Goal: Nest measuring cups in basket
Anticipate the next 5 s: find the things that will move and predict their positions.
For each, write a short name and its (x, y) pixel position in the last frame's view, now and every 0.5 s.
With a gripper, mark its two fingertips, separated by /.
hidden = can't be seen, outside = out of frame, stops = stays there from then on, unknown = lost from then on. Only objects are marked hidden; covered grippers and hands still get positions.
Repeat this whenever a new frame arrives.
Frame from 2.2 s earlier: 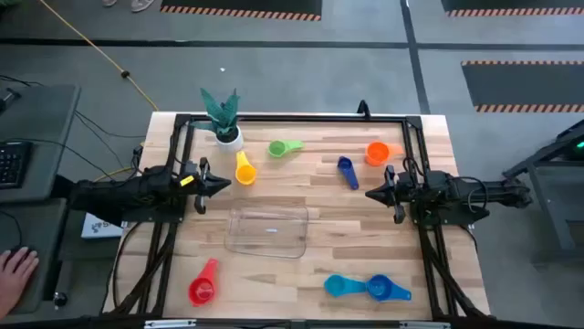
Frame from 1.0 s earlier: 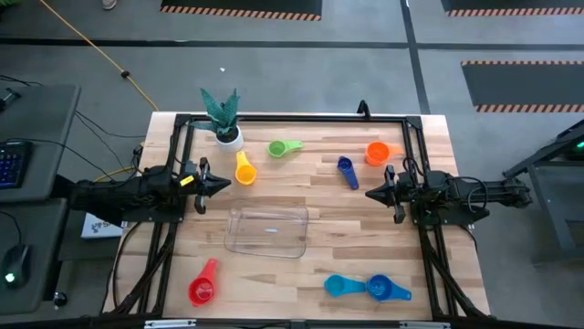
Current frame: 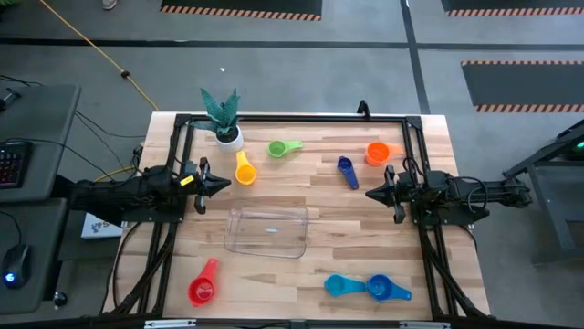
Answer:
orange measuring cup: (382, 154) (382, 154) (382, 154) (382, 154) (382, 154) (382, 154) (382, 154) (382, 154) (382, 154) (374, 152) (355, 156)
robot's right gripper: (365, 194)/(365, 194) (365, 194)/(365, 194) (365, 194)/(365, 194) (365, 194)/(365, 194) (373, 178)/(373, 178) (384, 149)/(383, 149) (364, 148)/(373, 153) (384, 158)/(395, 165) (380, 161)/(389, 169) (371, 160)/(372, 160) (350, 155)/(351, 155)

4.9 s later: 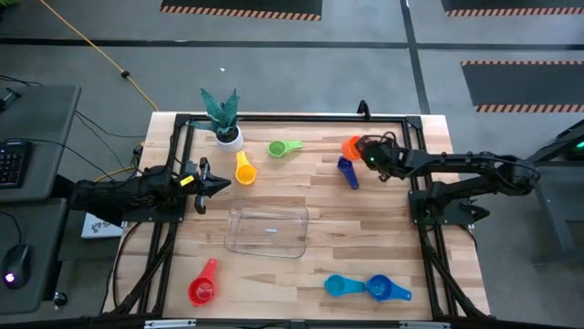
orange measuring cup: (357, 147) (346, 192) (342, 208) (338, 211) (337, 213) stops
robot's right gripper: (358, 154)/(359, 154) (353, 192)/(353, 192) (353, 207)/(353, 207) (348, 207)/(348, 207) (344, 211)/(344, 211) (343, 212)/(344, 212) (342, 214)/(346, 212) (339, 215)/(348, 210) (345, 208)/(355, 203) (359, 156)/(363, 149) (363, 146)/(369, 139)

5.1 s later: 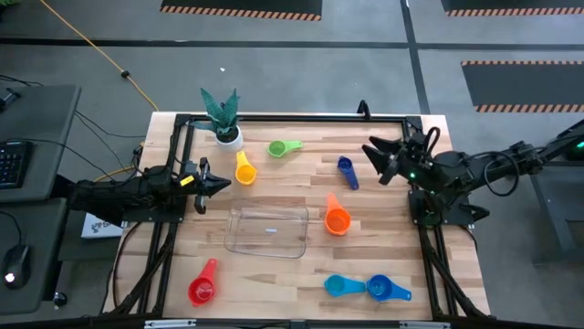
red measuring cup: (203, 284) (203, 284) (203, 284) (203, 284) (203, 284) (203, 284) (203, 285) (205, 285) (204, 291) (214, 287) (302, 199)
robot's left gripper: (231, 183)/(231, 183) (231, 183)/(231, 183) (211, 159)/(211, 159) (226, 153)/(224, 158) (235, 181)/(232, 185) (203, 244)/(209, 251) (192, 275)/(201, 287) (189, 277)/(198, 289) (191, 287)/(192, 288) (201, 287)/(201, 287) (302, 184)/(302, 184)

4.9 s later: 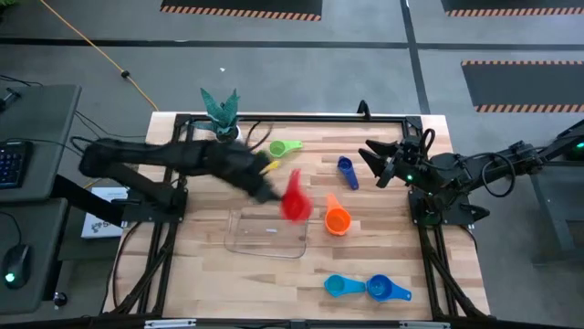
red measuring cup: (296, 199) (329, 197) (339, 203) (337, 208) (336, 211) (335, 214) stops
robot's left gripper: (287, 198)/(287, 198) (325, 191)/(325, 191) (328, 205)/(328, 205) (324, 212)/(324, 212) (325, 213)/(326, 214) (323, 207)/(328, 210) (300, 160)/(306, 167) (260, 156)/(263, 161) stops
robot's right gripper: (360, 149)/(366, 142) (362, 145)/(368, 139) (363, 144)/(369, 138) (363, 144)/(369, 138) (363, 144)/(369, 138) (363, 144)/(369, 138) (361, 146)/(367, 141) (353, 188)/(357, 187) (354, 206)/(354, 206) (340, 198)/(340, 198) (338, 196)/(338, 196)

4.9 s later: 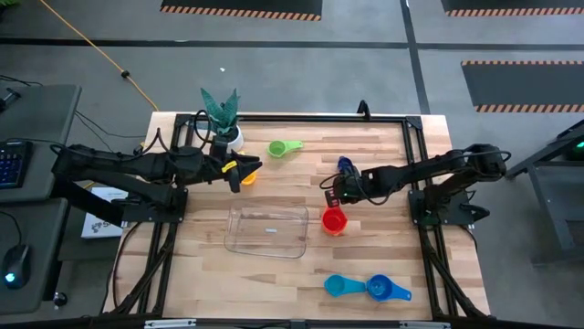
blue measuring cup: (386, 289) (386, 289) (386, 289) (383, 286) (381, 284) (379, 281) (378, 280) (375, 275) (364, 251) (352, 227) (342, 208)
robot's right gripper: (338, 196)/(338, 196) (358, 206)/(358, 206) (377, 248)/(380, 245) (381, 283)/(389, 272) (384, 284)/(388, 278) (375, 263)/(375, 263) (378, 268)/(381, 263) (373, 274)/(379, 264) (377, 272)/(377, 271) (351, 222)/(351, 222) (331, 205)/(331, 205)

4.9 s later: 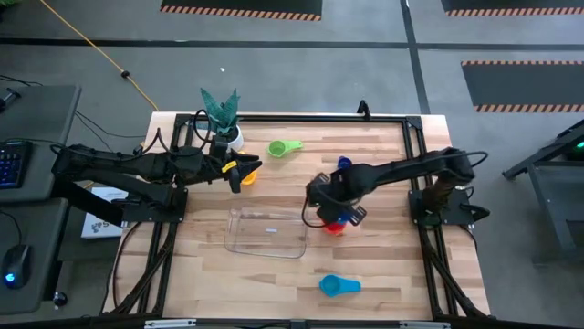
blue measuring cup: (342, 207) (340, 211) (338, 213) (337, 215) (336, 216) (335, 216) (331, 214) stops
clear plastic basket: (266, 230) (266, 230) (266, 230) (266, 230) (266, 230) (266, 230) (266, 230) (266, 230) (266, 230) (253, 236) (237, 241)
robot's left gripper: (259, 158)/(262, 163) (259, 158)/(262, 163) (259, 158)/(262, 163) (259, 158)/(262, 162) (259, 158)/(262, 163) (259, 158)/(262, 162) (259, 158)/(262, 162) (283, 187)/(284, 188) (317, 200)/(317, 200) (302, 211)/(302, 211) (293, 209)/(293, 209)
robot's right gripper: (332, 205)/(332, 205) (331, 209)/(331, 209) (329, 210)/(328, 208) (332, 211)/(325, 202) (369, 203)/(369, 202) (350, 212)/(350, 211) (335, 204)/(335, 204) (343, 200)/(343, 200) (345, 201)/(345, 201) (346, 203)/(346, 203) (344, 198)/(344, 198)

